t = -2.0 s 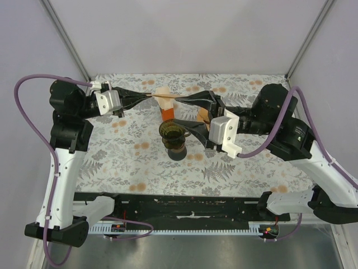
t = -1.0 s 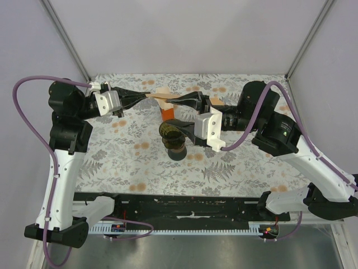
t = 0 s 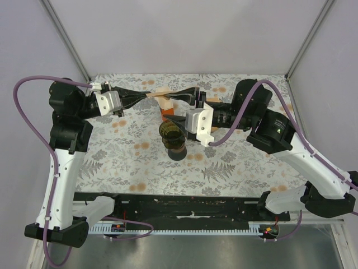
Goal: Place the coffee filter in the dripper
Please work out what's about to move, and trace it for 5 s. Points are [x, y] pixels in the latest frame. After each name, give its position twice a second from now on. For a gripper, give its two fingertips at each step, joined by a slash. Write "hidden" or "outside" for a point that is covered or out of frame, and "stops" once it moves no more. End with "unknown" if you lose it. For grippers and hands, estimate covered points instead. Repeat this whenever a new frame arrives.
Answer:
robot's right gripper: [164, 114]/[164, 95] [163, 103]/[164, 87] [163, 98]/[163, 82] [163, 95]/[163, 84] [169, 108]/[169, 94] [169, 115]/[169, 101] [170, 114]/[171, 99] [168, 119]/[167, 102] [166, 120]/[165, 101] [165, 116]/[165, 98] [165, 114]/[165, 97]

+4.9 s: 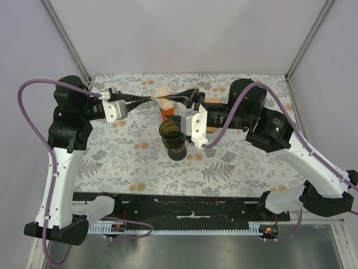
robot's left gripper: [151, 98]/[151, 98] [151, 101]/[151, 101] [152, 103]/[152, 103] [151, 102]/[151, 102] [154, 103]/[154, 103] [154, 101]/[154, 101] [152, 99]/[152, 99] [155, 80]/[158, 87] [161, 98]/[165, 106] [155, 106]/[159, 115] [149, 100]/[155, 110]
robot's right gripper: [165, 114]/[165, 97] [166, 115]/[166, 98] [167, 116]/[166, 99] [168, 119]/[166, 102] [166, 116]/[164, 100] [166, 106]/[165, 98] [166, 104]/[166, 104] [174, 97]/[174, 97] [162, 104]/[162, 104] [161, 109]/[161, 109] [155, 111]/[155, 111]

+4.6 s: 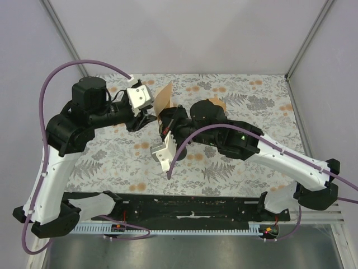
brown paper coffee filter: [163, 100] [162, 103] [161, 106] [161, 104] [160, 105] [160, 105] [159, 104] [155, 99] [144, 85] [143, 82] [137, 83]
robot's left gripper: [153, 108]/[157, 117] [147, 100]/[154, 111] [155, 100]/[161, 111] [157, 100]/[164, 114] [157, 100]/[163, 112] [148, 94]/[155, 103] [154, 96]/[160, 104] [154, 97]/[154, 97] [138, 87]/[138, 87] [140, 85]/[140, 85] [133, 83]/[133, 83]
robot's right gripper: [157, 111]/[157, 111] [155, 112]/[155, 112] [155, 113]/[155, 113] [156, 112]/[156, 112] [156, 111]/[156, 111] [156, 111]/[156, 111] [156, 111]/[156, 111] [155, 110]/[153, 108] [149, 113]/[153, 88] [141, 77]/[152, 69] [136, 103]/[148, 93]

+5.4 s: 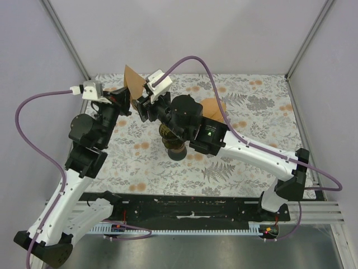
brown paper coffee filter: [134, 83] [132, 83] [134, 86] [133, 87] [132, 86] [132, 85] [131, 85] [132, 86] [135, 85] [137, 88] [139, 89]
robot's right gripper: [133, 100]/[146, 90] [131, 100]/[143, 91] [136, 91]/[144, 85] [138, 88]/[138, 88] [140, 87]/[142, 85] [134, 101]/[145, 90] [130, 92]/[139, 86] [135, 88]/[135, 88] [147, 82]/[147, 82] [136, 85]/[144, 80] [146, 78]/[146, 78]

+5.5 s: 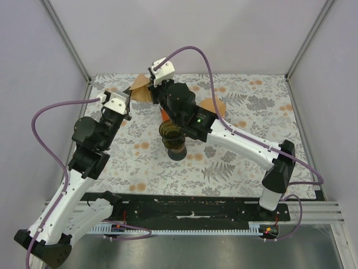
brown paper coffee filter: [142, 89] [157, 88] [174, 113] [174, 123] [172, 123] [171, 124] [171, 126] stops
robot's left gripper: [131, 87]/[131, 87] [140, 89]/[145, 92] [151, 97]/[156, 100] [156, 113]/[166, 116] [161, 120]/[162, 120] [162, 120]/[162, 120] [162, 120]/[162, 120] [162, 119]/[162, 119] [156, 122]/[162, 123] [157, 123]/[161, 124] [159, 124]/[160, 124]
robot's right gripper: [152, 78]/[152, 78] [165, 77]/[165, 77] [173, 110]/[173, 110] [175, 124]/[175, 124] [175, 125]/[176, 125] [172, 119]/[181, 112] [166, 116]/[166, 116] [171, 127]/[171, 127] [172, 133]/[172, 133] stops

